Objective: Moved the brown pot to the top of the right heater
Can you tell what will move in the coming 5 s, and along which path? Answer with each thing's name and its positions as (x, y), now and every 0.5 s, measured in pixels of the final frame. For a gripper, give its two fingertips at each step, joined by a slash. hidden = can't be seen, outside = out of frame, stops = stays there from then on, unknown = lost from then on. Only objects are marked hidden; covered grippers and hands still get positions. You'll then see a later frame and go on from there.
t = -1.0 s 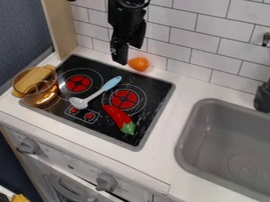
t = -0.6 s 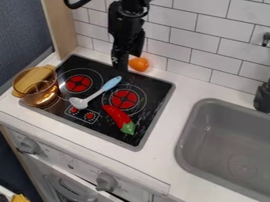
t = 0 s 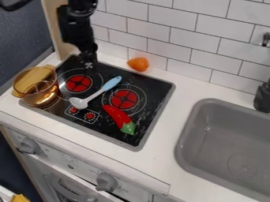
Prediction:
transparent amber pot: (36, 86) (36, 86) (36, 86) (36, 85) (38, 83) (43, 76) (55, 53) (119, 62) (149, 74) (156, 79) (158, 81)
black robot gripper: (90, 74)/(92, 58) (75, 82)/(59, 65) (62, 86)/(44, 72) (61, 93)/(46, 83) (59, 92)/(50, 85) (58, 85)/(53, 81) (64, 70)/(60, 64) (117, 80)/(118, 74) (143, 91)/(145, 85) (150, 96)/(153, 89) (152, 98)/(156, 86)

